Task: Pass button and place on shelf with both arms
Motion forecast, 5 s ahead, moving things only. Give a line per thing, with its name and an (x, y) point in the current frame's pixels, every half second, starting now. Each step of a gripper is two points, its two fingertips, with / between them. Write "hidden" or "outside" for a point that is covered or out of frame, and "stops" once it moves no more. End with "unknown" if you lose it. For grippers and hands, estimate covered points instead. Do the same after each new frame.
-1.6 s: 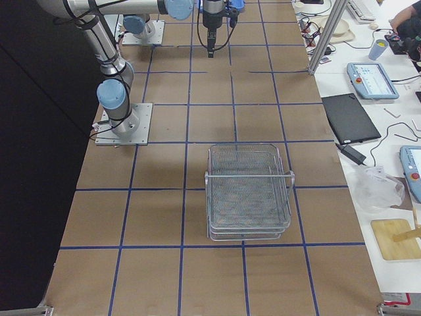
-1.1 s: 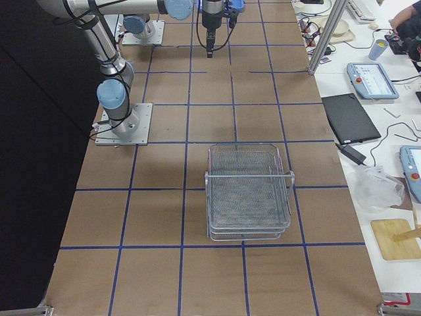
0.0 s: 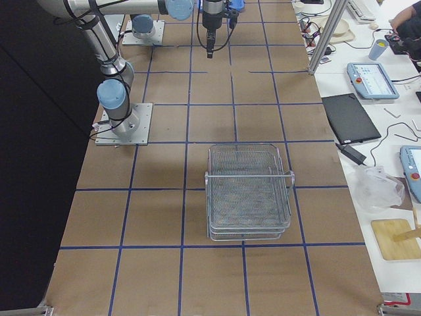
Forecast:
robot's left gripper: outside outside outside outside outside/(225, 3) outside/(225, 4) outside/(224, 4) outside/(224, 4) (225, 0)/(224, 3) outside/(224, 0) outside
robot's right gripper: (211, 44)/(210, 57) (212, 44)/(210, 57) (212, 45)/(210, 57) (212, 45)/(210, 57) (212, 45)/(210, 58) (213, 44)/(212, 57) (218, 42)/(217, 55) stops

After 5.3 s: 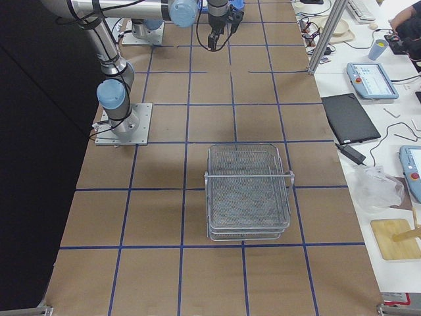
robot's left gripper: outside (228, 2)/(224, 4) (227, 12)/(223, 14) (228, 17)/(223, 19) (224, 22)/(218, 24) (220, 24)/(214, 26) stops
robot's right gripper: (222, 35)/(215, 50) (226, 25)/(213, 39) (232, 21)/(214, 31) (238, 25)/(219, 32) (234, 27)/(216, 32) (236, 27)/(218, 32) (234, 29)/(216, 34) (231, 24)/(213, 30) (229, 23)/(212, 28) (226, 23)/(215, 26) (223, 22)/(215, 25)

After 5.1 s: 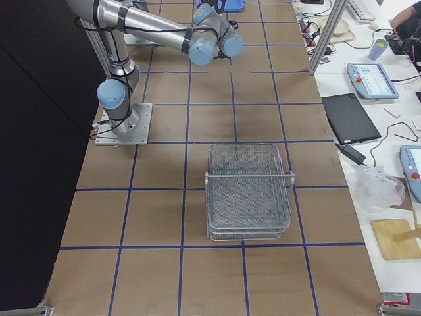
red and blue push button: hidden hidden hidden hidden (224, 70) (226, 86) (233, 112) (245, 137) (246, 145) (246, 151) (247, 155)
robot's left gripper: (220, 24)/(213, 25) (220, 23)/(213, 25) (225, 18)/(208, 23) (238, 1)/(225, 7) outside outside outside outside outside outside outside
robot's right gripper: (223, 22)/(215, 25) (224, 22)/(216, 24) (224, 22)/(216, 24) (228, 32)/(220, 34) (231, 52)/(224, 57) (228, 76)/(224, 83) (236, 101)/(234, 109) (246, 128)/(246, 136) (248, 142)/(248, 151) (245, 147)/(245, 156) (243, 137)/(243, 157)

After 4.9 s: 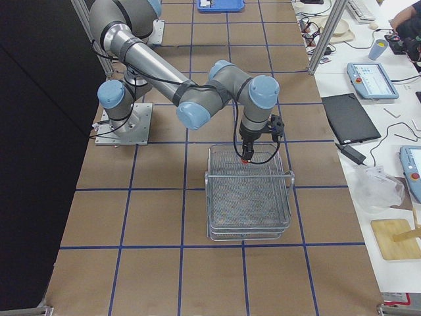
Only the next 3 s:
robot's right gripper: (244, 140)/(244, 158) (233, 105)/(231, 125) (228, 62)/(226, 78) (219, 44)/(218, 58) (206, 43)/(203, 56) stops

